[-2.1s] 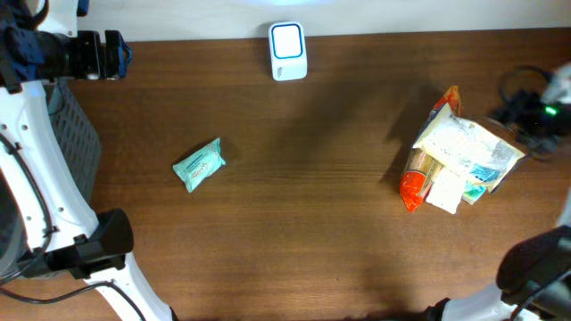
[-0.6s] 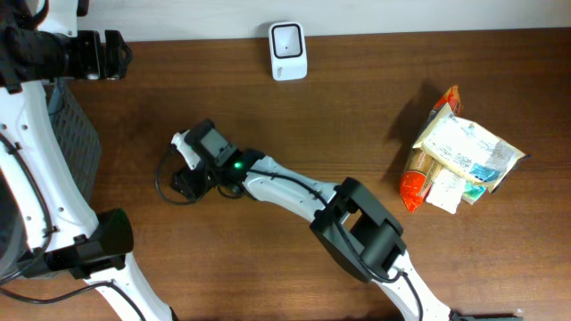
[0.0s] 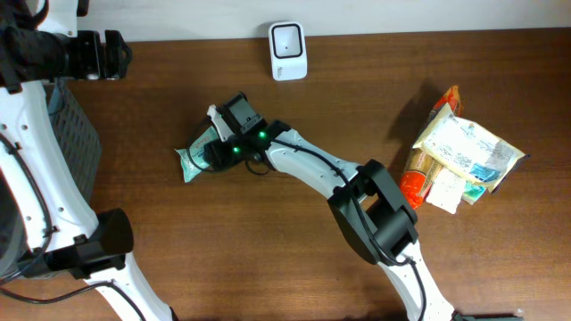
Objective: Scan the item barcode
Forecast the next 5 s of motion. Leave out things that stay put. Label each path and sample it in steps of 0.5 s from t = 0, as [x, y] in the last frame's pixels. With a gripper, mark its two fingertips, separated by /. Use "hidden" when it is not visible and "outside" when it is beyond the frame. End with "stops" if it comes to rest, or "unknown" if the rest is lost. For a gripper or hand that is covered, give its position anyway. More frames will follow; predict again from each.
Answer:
teal wipes packet: [201, 154] [198, 156] [200, 168] hidden hidden [249, 170] [251, 161] [255, 161] [260, 169] [264, 176] [262, 185]
right gripper: [211, 162]/[205, 149] [210, 158]/[205, 146] [215, 164]/[209, 153] [206, 174]/[205, 161] [186, 183]/[195, 166] [195, 191]/[204, 176] [230, 162]/[230, 153] [249, 156]/[243, 149] [255, 165]/[249, 157] [262, 175]/[254, 166] [256, 173]/[245, 159]

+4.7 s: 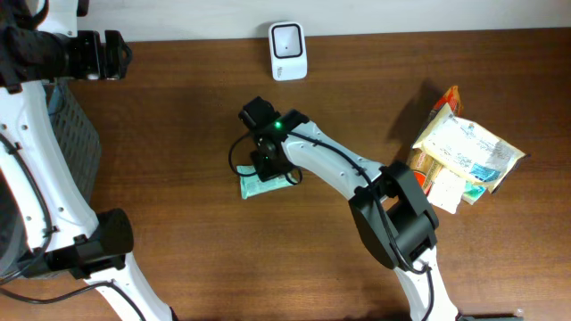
teal wipes packet: [266, 179] [259, 189] [258, 188] [258, 187] [258, 186] [255, 186] [243, 189] [279, 140] [310, 72] [303, 37] [299, 21]
right gripper: [265, 179]/[256, 169] [251, 169]/[238, 152] [256, 169]/[243, 156] [261, 169]/[248, 160] [271, 173]/[256, 166] [280, 180]/[264, 174] [260, 183]/[255, 177] [300, 139]/[296, 132] [327, 83]/[326, 74] [309, 47]/[313, 41] [298, 24]/[305, 21]

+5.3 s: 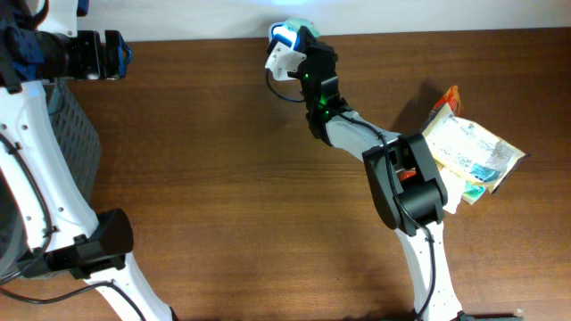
teal wipes packet: [300, 30] [304, 9] [406, 48] [457, 129] [468, 150] stops
left gripper: [120, 35]/[120, 76] [120, 35]/[120, 76] [120, 35]/[120, 76] [120, 35]/[120, 76] [120, 35]/[120, 76] [120, 35]/[120, 76] [120, 35]/[120, 76] [120, 35]/[120, 76] [120, 35]/[120, 76] [149, 119]/[150, 162] [139, 196]/[195, 201]
right gripper: [299, 31]/[305, 28] [300, 10]/[309, 6] [407, 69]/[413, 60] [471, 126]/[468, 118] [459, 160]/[448, 128] [445, 184]/[435, 141] [413, 188]/[457, 171] [399, 193]/[454, 184] [396, 196]/[450, 187] stops

